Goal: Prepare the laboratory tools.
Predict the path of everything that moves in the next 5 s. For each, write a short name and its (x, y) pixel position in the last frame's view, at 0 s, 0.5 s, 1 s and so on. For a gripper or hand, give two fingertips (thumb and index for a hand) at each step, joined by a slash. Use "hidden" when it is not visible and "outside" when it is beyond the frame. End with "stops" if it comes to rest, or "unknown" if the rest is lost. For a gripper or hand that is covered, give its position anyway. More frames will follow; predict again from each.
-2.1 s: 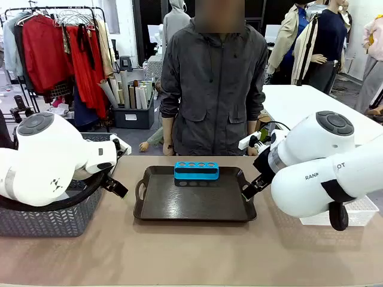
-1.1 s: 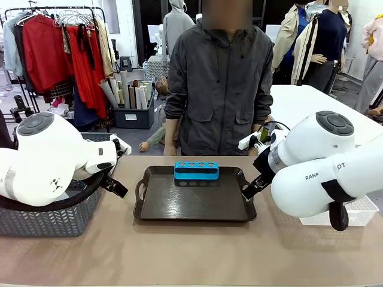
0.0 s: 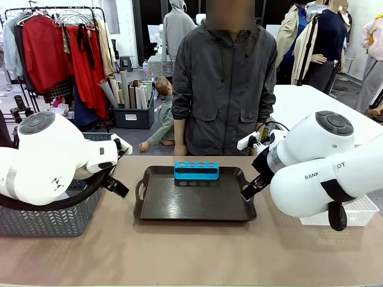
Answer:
hand on the left: (185, 155)/(181, 160) (185, 155)/(181, 160) (185, 156)/(181, 161) (184, 156)/(180, 161) (182, 157)/(179, 162) (181, 157)/(178, 162) (181, 157)/(177, 162) (179, 157)/(175, 162) stops
hand on the right: (252, 155)/(255, 160) (251, 155)/(254, 160) (252, 157)/(255, 161) (252, 157)/(254, 162) (251, 158)/(254, 162) (251, 158)/(254, 163) (250, 158)/(253, 163) (249, 158)/(252, 163) (251, 156)/(255, 161) (268, 147)/(274, 150) (289, 153)/(298, 157)
robot's left gripper: (126, 196)/(107, 184) (142, 186)/(125, 174) (145, 158)/(131, 148) (143, 146)/(130, 137) (143, 146)/(130, 137) (143, 146)/(132, 136) (137, 128)/(129, 116) (126, 116)/(120, 104) (127, 115)/(120, 104) (123, 118)/(115, 108) (97, 132)/(82, 125)
robot's right gripper: (256, 179)/(238, 193) (253, 177)/(237, 192) (270, 156)/(257, 171) (281, 130)/(269, 142) (282, 134)/(270, 146) (279, 132)/(267, 145) (265, 114)/(255, 126) (272, 93)/(262, 101) (274, 93)/(264, 102) stops

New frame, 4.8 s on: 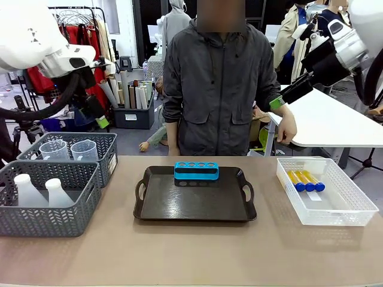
clear plastic measuring cup: (85, 155) (85, 155) (85, 155) (85, 155) (85, 155) (85, 155) (87, 152) (89, 148) (94, 120) (106, 89) (126, 78)
yellow test tube with blue cap: (313, 181) (313, 181) (318, 179) (315, 157) (270, 110) (226, 73) (211, 50) (212, 27) (213, 11) (213, 9) (214, 20)
hand on the right: (279, 141)/(286, 144) (305, 170)/(315, 176) (320, 180)/(330, 185) (314, 157)/(326, 157) (268, 103)/(277, 100) (223, 65)/(229, 57) (206, 39)/(214, 28) (211, 16)/(214, 3) (212, 1)/(217, 0) (213, 1)/(216, 1) (213, 6)/(213, 8)
robot's left gripper: (104, 127)/(91, 118) (93, 138)/(76, 133) (94, 140)/(76, 135) (92, 154)/(72, 153) (91, 157)/(71, 156) (92, 161)/(74, 159) (86, 159)/(78, 158) (83, 155)/(80, 154) (83, 126)/(80, 126) (94, 91)/(91, 90) (116, 77)/(114, 75)

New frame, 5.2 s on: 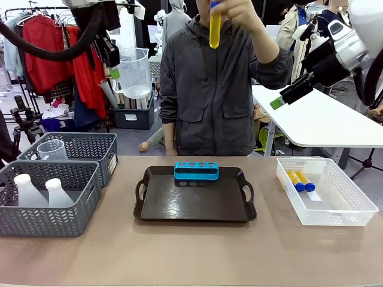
clear plastic measuring cup: (133, 73) (147, 99) (168, 132) (168, 128) (165, 122) (166, 123) (174, 130) (202, 151) (217, 165) (225, 175) (228, 184)
yellow test tube with blue cap: (215, 24) (215, 72) (212, 129) (212, 151) (211, 163) (211, 164) (211, 164) (211, 164) (211, 164) (211, 164) hidden
yellow test tube with blue cap: (305, 181) (305, 181) (305, 181) (305, 181) (305, 181) (305, 181) (305, 181) (305, 181) (307, 180) (291, 155) (239, 97)
hand on the left: (175, 158)/(172, 163) (176, 156)/(173, 160) (177, 154)/(174, 158) (177, 154)/(174, 158) (180, 153)/(176, 158) (185, 152)/(181, 157) (188, 152)/(184, 157) (186, 152)/(183, 157) (183, 151)/(179, 155) (180, 152)/(177, 156) (178, 154)/(175, 158)
hand on the right: (213, 8)/(211, 10) (213, 60)/(214, 51) (212, 121)/(211, 116) (210, 138)/(212, 141) (215, 148)/(216, 151) (248, 141)/(241, 141) (264, 151)/(268, 155) (284, 155)/(292, 160) (309, 178)/(320, 182) (291, 153)/(302, 156) (233, 89)/(244, 88)
robot's left gripper: (116, 77)/(114, 75) (132, 103)/(131, 101) (152, 133)/(151, 131) (154, 130)/(153, 128) (148, 122)/(147, 120) (150, 123)/(149, 121) (157, 129)/(156, 127) (187, 152)/(187, 149) (205, 165)/(205, 162) (212, 174)/(212, 171) (213, 181)/(214, 178)

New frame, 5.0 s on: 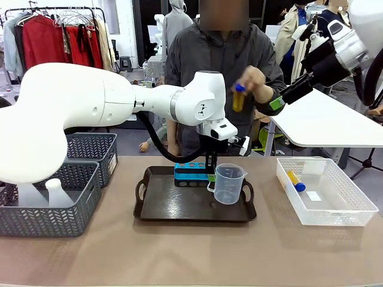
yellow test tube with blue cap: (239, 97) (205, 65) (207, 27) (214, 2) hidden hidden (208, 82) (201, 140) (201, 160) (202, 164) (202, 164)
hand on the left: (178, 154)/(175, 158) (178, 155)/(175, 159) (178, 156)/(174, 160) (177, 156)/(173, 160) (177, 157)/(173, 161) (177, 155)/(174, 160) (178, 152)/(174, 157) (179, 150)/(176, 154) (182, 149)/(179, 154) (186, 151)/(183, 155) (185, 153)/(181, 157)
hand on the right: (233, 89)/(244, 88) (199, 54)/(208, 49) (205, 17)/(210, 10) (211, 0)/(218, 0) outside outside (206, 70)/(207, 67) (199, 127)/(203, 133) (204, 144)/(202, 145) (231, 148)/(225, 147) (263, 156)/(269, 159)
robot's left gripper: (213, 181)/(214, 178) (212, 182)/(213, 177) (210, 180)/(213, 168) (207, 175)/(209, 161) (205, 168)/(207, 154) (188, 146)/(185, 132) (130, 143)/(114, 131) (96, 153)/(75, 147) (103, 158)/(83, 150) (101, 159)/(78, 154) (67, 158)/(38, 156)

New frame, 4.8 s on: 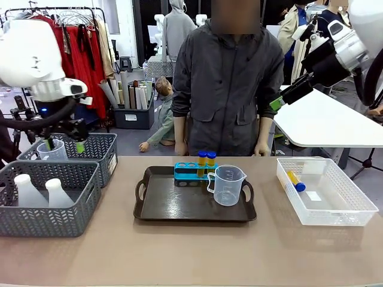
white conical flask: (31, 198) (31, 198) (31, 198) (31, 198) (32, 198) (34, 193) (39, 161) (46, 113) (52, 83) (58, 83) (88, 85)
yellow test tube with blue cap: (296, 181) (296, 181) (296, 181) (296, 181) (297, 181) (302, 177) (286, 146) (254, 99) (226, 60) (207, 20) (211, 0)
hand on the left: (186, 153)/(183, 157) (183, 153)/(180, 157) (180, 153)/(177, 157) (179, 152)/(175, 157) (178, 152)/(174, 156) (177, 152)/(173, 156) (176, 153)/(172, 157) (175, 154)/(171, 159) stops
hand on the right: (256, 155)/(262, 159) (272, 157)/(279, 160) (288, 158)/(296, 160) (297, 173)/(306, 177) (298, 183)/(310, 188) (301, 179)/(314, 183) (283, 146)/(296, 146) (249, 95)/(261, 91) (220, 53)/(230, 45) (206, 11)/(208, 2) (208, 0)/(214, 0)
robot's left gripper: (81, 152)/(55, 149) (46, 172)/(16, 172) (39, 177)/(9, 177) (40, 182)/(10, 183) (36, 185)/(18, 186) (34, 184)/(21, 185) (31, 152)/(17, 152) (31, 91)/(16, 88) (52, 66)/(38, 63) (51, 66)/(37, 63) (92, 69)/(80, 65)

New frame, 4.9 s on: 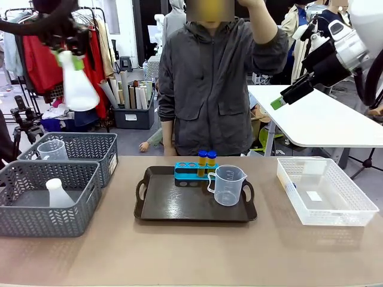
white conical flask: (78, 84) (128, 91) (153, 106) (171, 123) (172, 130) (159, 123) (159, 122) (159, 121) (166, 130) (174, 148) (179, 168)
yellow test tube with blue cap: (210, 0) (214, 0) (209, 29) (202, 65) (189, 126) (191, 152) (192, 157) (192, 163) stops
hand on the left: (175, 157)/(171, 161) (175, 157)/(171, 161) (175, 156)/(171, 160) (175, 154)/(172, 158) (174, 153)/(171, 157) (175, 152)/(172, 157) (180, 153)/(176, 158) (184, 153)/(180, 158) (185, 154)/(182, 158) (182, 152)/(179, 157) (179, 152)/(175, 156)
hand on the right: (208, 0)/(214, 0) outside outside (200, 51)/(203, 43) (188, 119)/(189, 112) (190, 138)/(193, 142) (223, 146)/(226, 150) (257, 154)/(260, 158) (252, 143)/(259, 150) (276, 165)/(285, 173) (290, 178)/(301, 185)
robot's left gripper: (79, 69)/(66, 65) (129, 72)/(118, 69) (163, 91)/(153, 87) (174, 112)/(166, 107) (175, 120)/(167, 115) (163, 111)/(154, 107) (161, 107)/(152, 103) (162, 109)/(153, 104) (168, 117)/(160, 112) (181, 140)/(173, 135) (185, 160)/(178, 154)

